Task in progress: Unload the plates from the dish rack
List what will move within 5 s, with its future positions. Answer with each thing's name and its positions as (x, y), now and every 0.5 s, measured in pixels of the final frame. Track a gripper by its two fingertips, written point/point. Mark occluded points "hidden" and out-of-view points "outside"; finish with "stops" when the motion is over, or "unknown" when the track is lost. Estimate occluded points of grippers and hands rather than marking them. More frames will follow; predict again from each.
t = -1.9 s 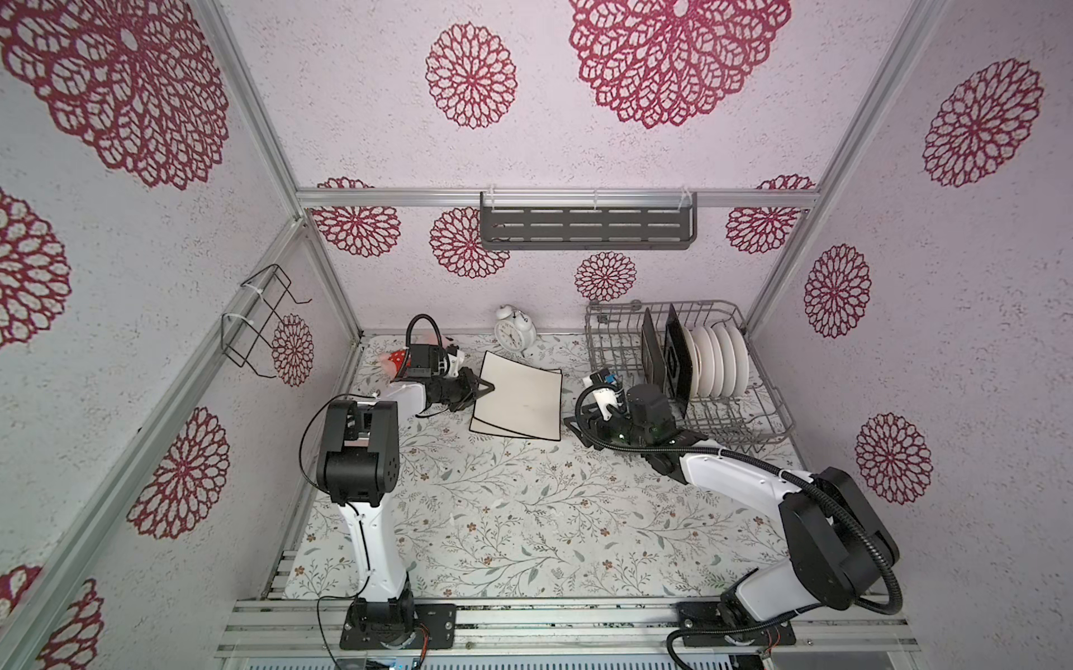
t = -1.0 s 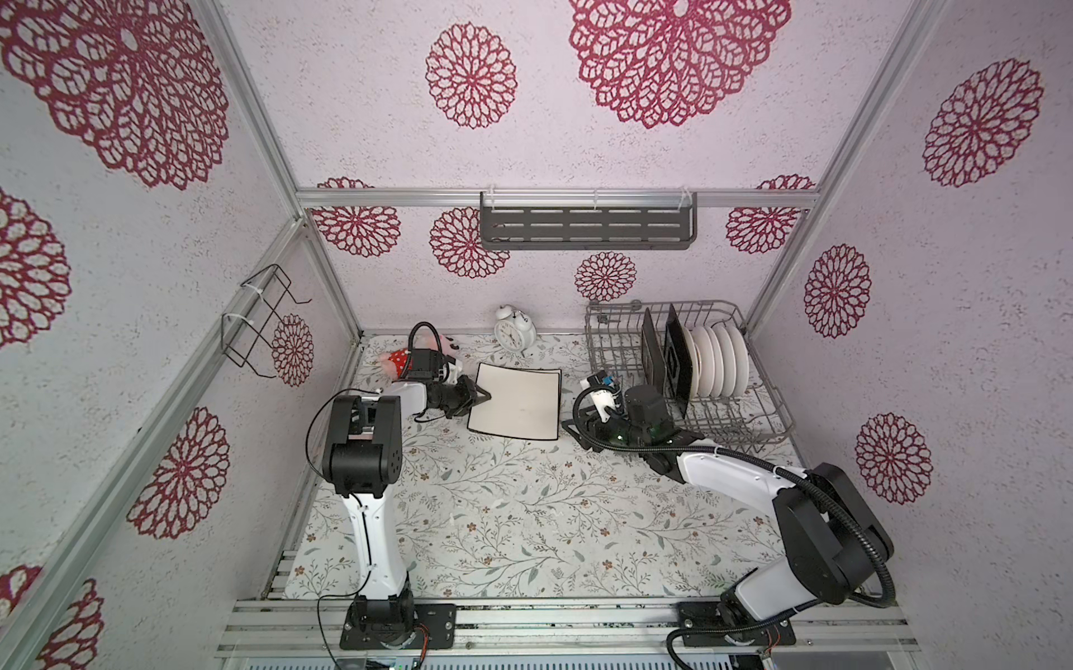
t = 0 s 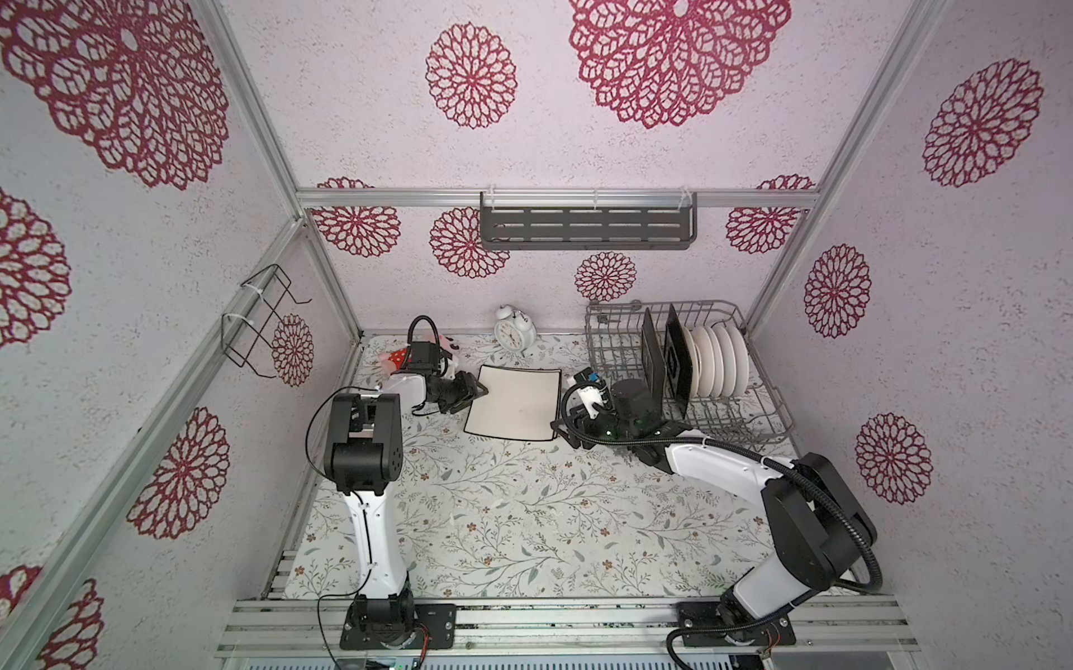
robot's left gripper: (474, 400)/(487, 390) (468, 405)/(488, 393) (448, 383)/(482, 388) (460, 401)/(490, 421) (464, 415)/(491, 437) (466, 423)/(492, 446) (469, 417)/(496, 439) (470, 419)/(497, 440) (471, 418)/(498, 439) (468, 389)/(498, 411) (461, 388)/(493, 411)
robot's right gripper: (552, 426)/(570, 412) (539, 403)/(562, 396) (533, 397)/(560, 394) (533, 397)/(568, 394) (537, 400)/(571, 399) (539, 403)/(568, 401) (542, 396)/(567, 395) (538, 393)/(562, 393) (538, 395)/(561, 394) (538, 387)/(561, 387) (536, 385)/(559, 385)

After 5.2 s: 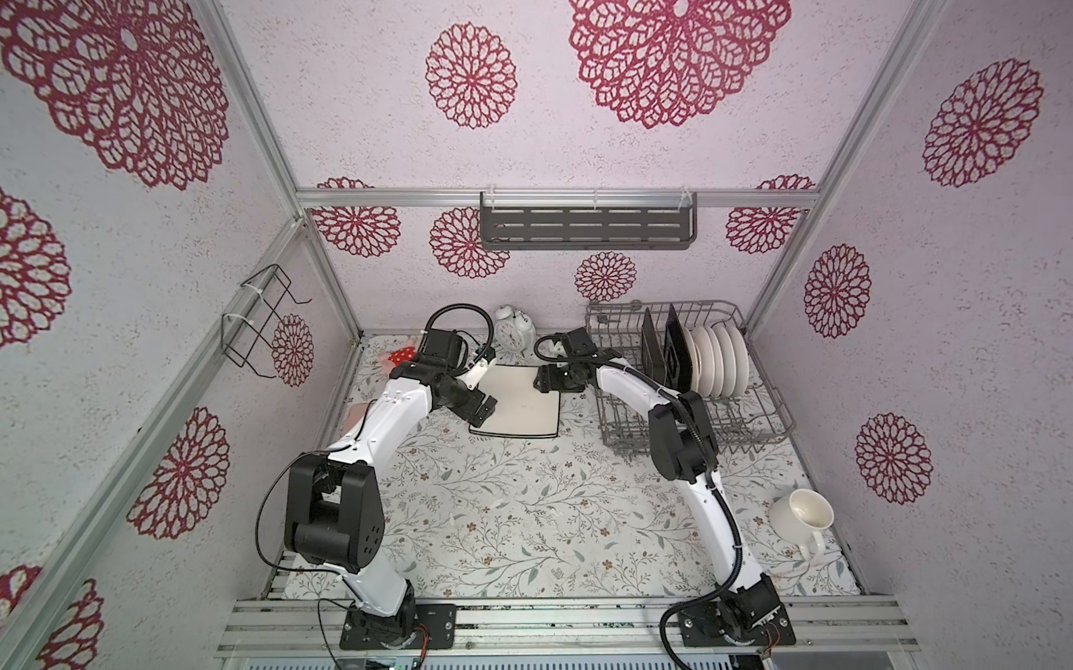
robot's left gripper: (460, 389)/(492, 412) (458, 390)/(490, 412) (457, 390)/(489, 411) (457, 390)/(489, 411) (449, 368)/(486, 389) (446, 347)/(488, 366) (462, 350)/(502, 372) (472, 353)/(513, 377) (475, 365)/(515, 390) stops
robot's right gripper: (534, 384)/(557, 384) (531, 383)/(554, 382) (530, 382)/(552, 382) (526, 382)/(551, 381) (532, 384)/(562, 380) (557, 345)/(592, 333) (617, 340)/(656, 329) (636, 361)/(675, 354) (639, 376)/(676, 370) (641, 375)/(672, 371) (640, 375)/(666, 370)

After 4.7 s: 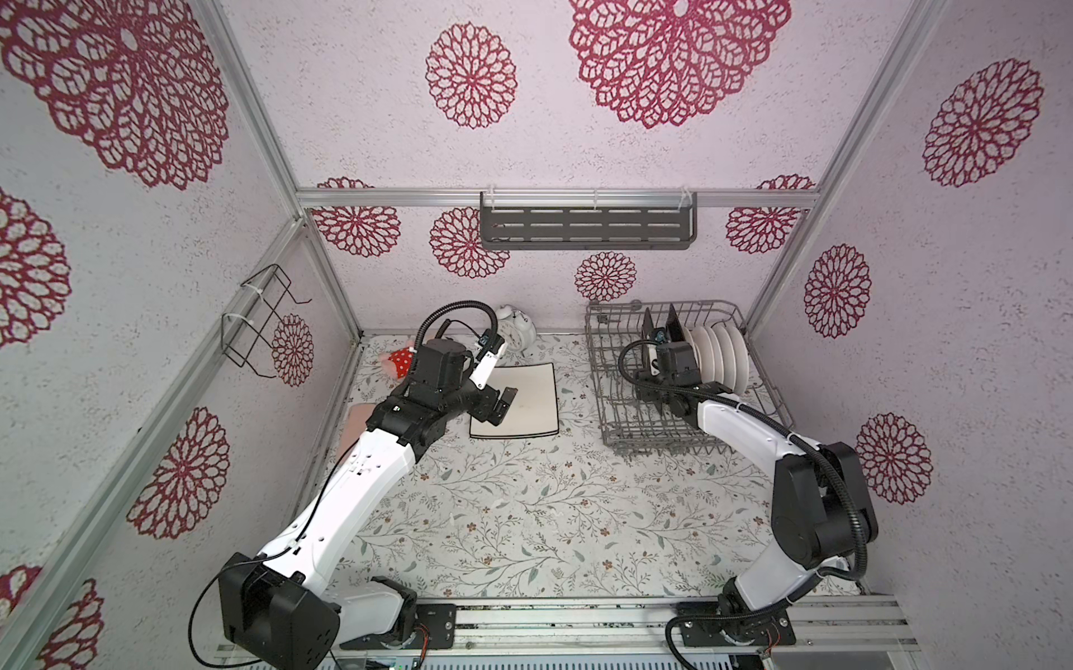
black square plate: (652, 357) (652, 357) (652, 355) (653, 356) (655, 359) (630, 351) (587, 339) (542, 339) (534, 324) (515, 335) (509, 334)
robot's left gripper: (476, 367)/(515, 392) (479, 370)/(516, 396) (482, 371)/(518, 396) (483, 372)/(520, 398) (485, 372)/(521, 398) (482, 367)/(521, 391) (448, 334)/(492, 347) (462, 348)/(500, 354) (458, 355)/(492, 355) (460, 351)/(491, 351) (467, 354)/(495, 352)
robot's right gripper: (640, 377)/(669, 372) (641, 374)/(665, 369) (648, 369)/(660, 366) (649, 367)/(655, 366) (651, 372)/(657, 371) (648, 368)/(654, 367) (590, 365)/(595, 360) (541, 370)/(542, 366) (527, 357)/(529, 354) (511, 368)/(513, 365) (502, 372)/(504, 369)

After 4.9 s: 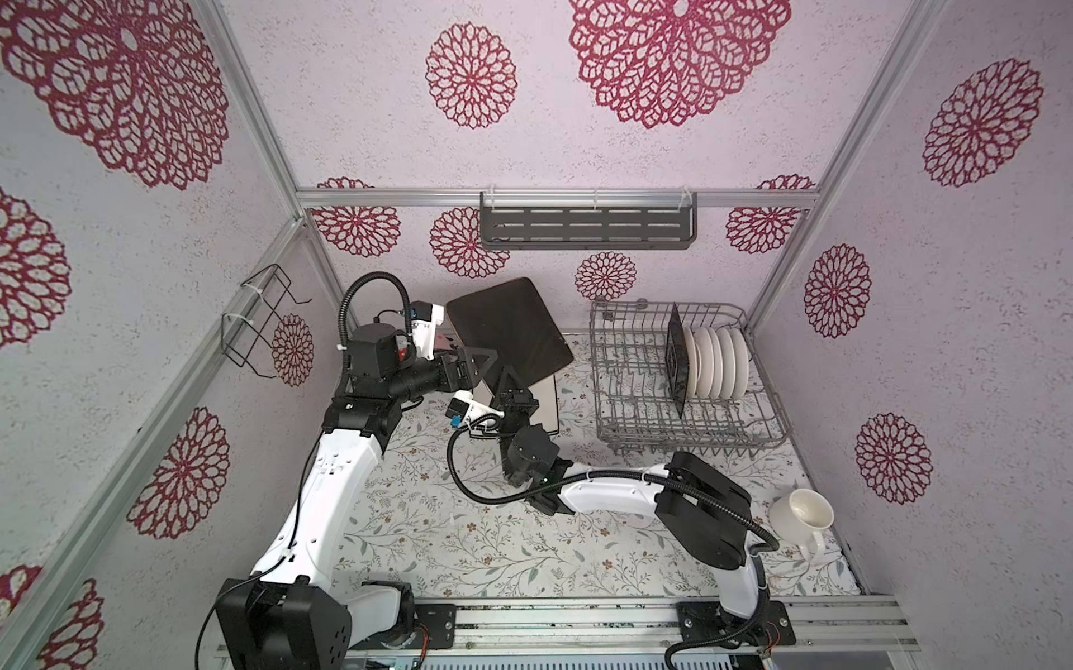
black square plate: (510, 333) (507, 338) (505, 342) (504, 348) (504, 343) (500, 346) (498, 360) (500, 371) (507, 377) (509, 384) (510, 386)
robot's left gripper: (465, 355)/(495, 353) (477, 354)/(495, 353) (476, 357)/(483, 355) (479, 363)/(486, 361) (478, 351)/(485, 349) (475, 356)/(482, 355) (469, 369)/(477, 368) (470, 379)/(478, 378) (477, 386)/(484, 385) stops
robot's right gripper: (505, 370)/(507, 367) (495, 378)/(498, 374) (494, 378)/(496, 375) (485, 400)/(494, 386) (481, 437)/(499, 405) (505, 473)/(529, 429) (550, 405)/(577, 375) (557, 373)/(575, 358) (548, 356)/(557, 349) (547, 360)/(553, 356) (544, 366)/(554, 363)

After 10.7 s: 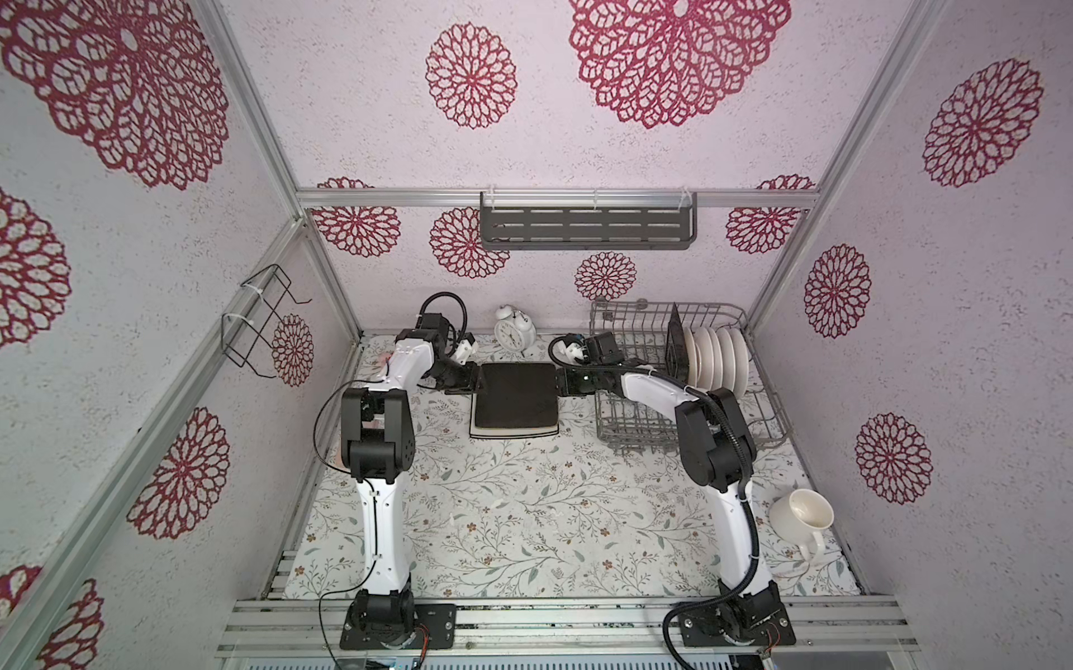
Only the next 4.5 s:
robot's left gripper: (472, 391)/(488, 390) (469, 389)/(487, 388) (467, 382)/(486, 381) (467, 382)/(486, 381) (467, 382)/(486, 381) (468, 382)/(486, 381) (468, 382)/(486, 381) (471, 375)/(490, 374) (503, 347)/(525, 352) (519, 345)/(549, 353)
robot's right gripper: (544, 386)/(554, 386) (541, 388)/(556, 388) (546, 382)/(559, 381) (545, 385)/(559, 384) (545, 388)/(558, 387) (544, 385)/(556, 385) (542, 386)/(556, 386) (546, 388)/(564, 386) (582, 349)/(607, 340) (641, 353)/(678, 344)

